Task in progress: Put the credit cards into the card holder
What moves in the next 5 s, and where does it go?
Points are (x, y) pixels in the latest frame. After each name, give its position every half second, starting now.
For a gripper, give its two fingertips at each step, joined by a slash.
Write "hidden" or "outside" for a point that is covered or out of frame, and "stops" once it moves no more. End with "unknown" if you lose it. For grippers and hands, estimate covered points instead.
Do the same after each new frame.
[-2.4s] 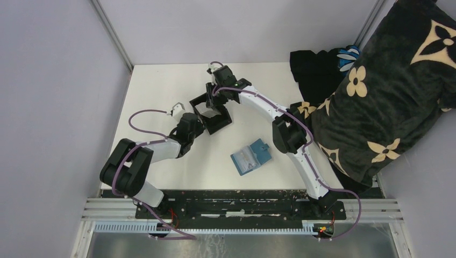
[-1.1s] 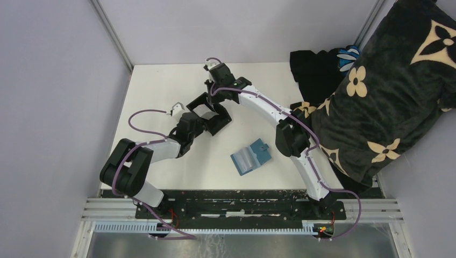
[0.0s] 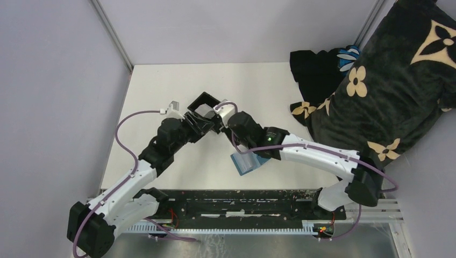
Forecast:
silver credit card: hidden hidden hidden (226, 148) (226, 149) (227, 149) (224, 144) (217, 136) (219, 132) (222, 130) (224, 130)
robot's left gripper: (209, 127)/(213, 124) (221, 142)/(224, 138) (220, 143)/(222, 138) (221, 143)/(224, 138) (223, 144)/(225, 139) (225, 145)/(226, 143) (224, 140)/(224, 140) (214, 131)/(214, 131) (216, 127)/(216, 127) (219, 127)/(219, 127) (220, 127)/(220, 127)
robot's right gripper: (229, 130)/(229, 130) (230, 141)/(230, 141) (231, 146)/(231, 146) (226, 152)/(226, 152) (224, 151)/(224, 151) (221, 153)/(221, 153) (219, 162)/(224, 156) (230, 147)/(241, 141) (240, 130)/(248, 129) (229, 131)/(233, 132) (227, 132)/(231, 133)

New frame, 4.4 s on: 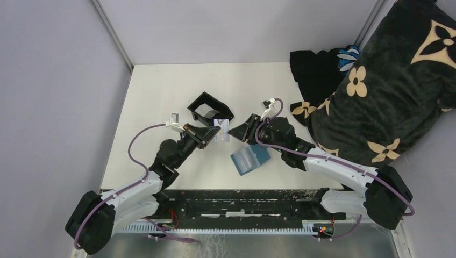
silver credit card: (222, 130) (223, 130) (225, 130) (234, 134) (249, 146) (255, 149) (256, 150) (256, 151) (257, 153) stops
robot's left gripper: (219, 127)/(219, 127) (220, 127)/(220, 127) (224, 129)/(224, 129) (222, 133)/(223, 130) (222, 146)/(224, 145) (229, 158)/(229, 158) (232, 159)/(232, 159) (234, 160)/(234, 160) stops
robot's right gripper: (229, 131)/(234, 132) (228, 132)/(232, 133) (225, 134)/(225, 134) (233, 135)/(233, 135) (251, 148)/(251, 148) (256, 154)/(256, 154) (258, 154)/(258, 154) (256, 156)/(256, 156) stops

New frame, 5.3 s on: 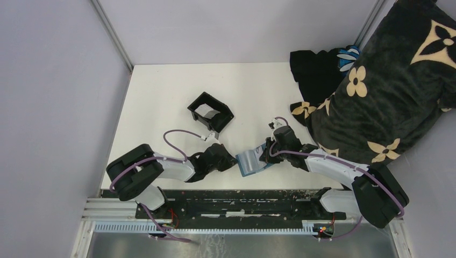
robot's right gripper: (260, 159)/(260, 159) (259, 159)/(259, 159) (258, 159)/(258, 159) (259, 161)/(259, 161) (258, 161)/(258, 161) (260, 161)/(260, 161) (262, 164)/(262, 164) (253, 165)/(253, 165) (247, 168)/(247, 168) stops

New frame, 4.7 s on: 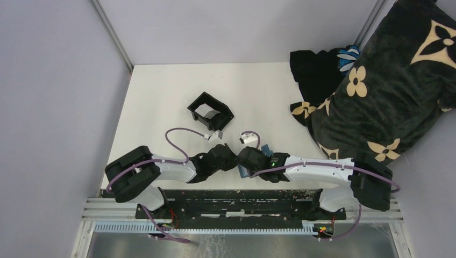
robot's right gripper: (250, 166)/(250, 166) (249, 167)/(249, 167) (256, 164)/(256, 164) (262, 161)/(262, 161) (267, 156)/(267, 156) (259, 160)/(259, 160) (253, 164)/(253, 164) (257, 164)/(257, 164) (264, 159)/(264, 159) (267, 155)/(267, 155) (271, 152)/(271, 152)

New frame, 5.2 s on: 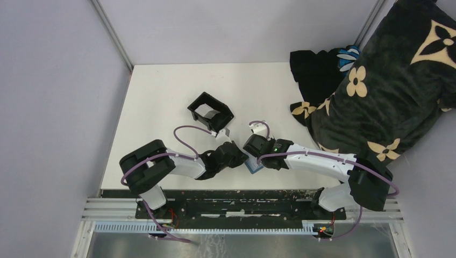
robot's left gripper: (247, 157)/(247, 157) (247, 157)/(247, 157) (248, 156)/(248, 156) (245, 153)/(245, 153) (236, 156)/(236, 156) (237, 158)/(237, 158) (239, 157)/(239, 157) (240, 157)/(240, 157) stops
robot's right gripper: (272, 153)/(272, 153) (273, 151)/(273, 151) (273, 147)/(273, 147) (272, 146)/(272, 146) (266, 141)/(266, 141) (252, 152)/(252, 152) (248, 160)/(248, 160) (248, 163)/(248, 163) (249, 164)/(249, 164) (254, 160)/(254, 160) (253, 161)/(253, 161)

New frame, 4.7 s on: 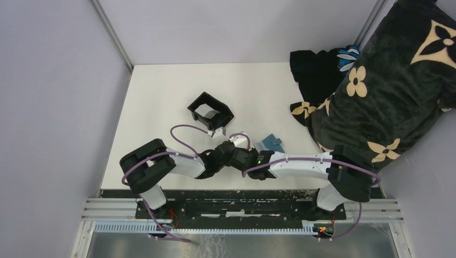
robot's left gripper: (242, 155)/(242, 155) (242, 155)/(242, 155) (241, 155)/(242, 155) (242, 155)/(243, 154) (247, 155)/(249, 155) (252, 154)/(253, 154) stops
robot's right gripper: (253, 161)/(253, 161) (253, 161)/(253, 161) (253, 162)/(253, 162) (257, 160)/(257, 160) (259, 159)/(259, 159) (262, 158)/(262, 158) (268, 158)/(268, 158) (265, 161)/(265, 161) (261, 164)/(261, 164) (262, 163)/(262, 163) (265, 162)/(265, 162)

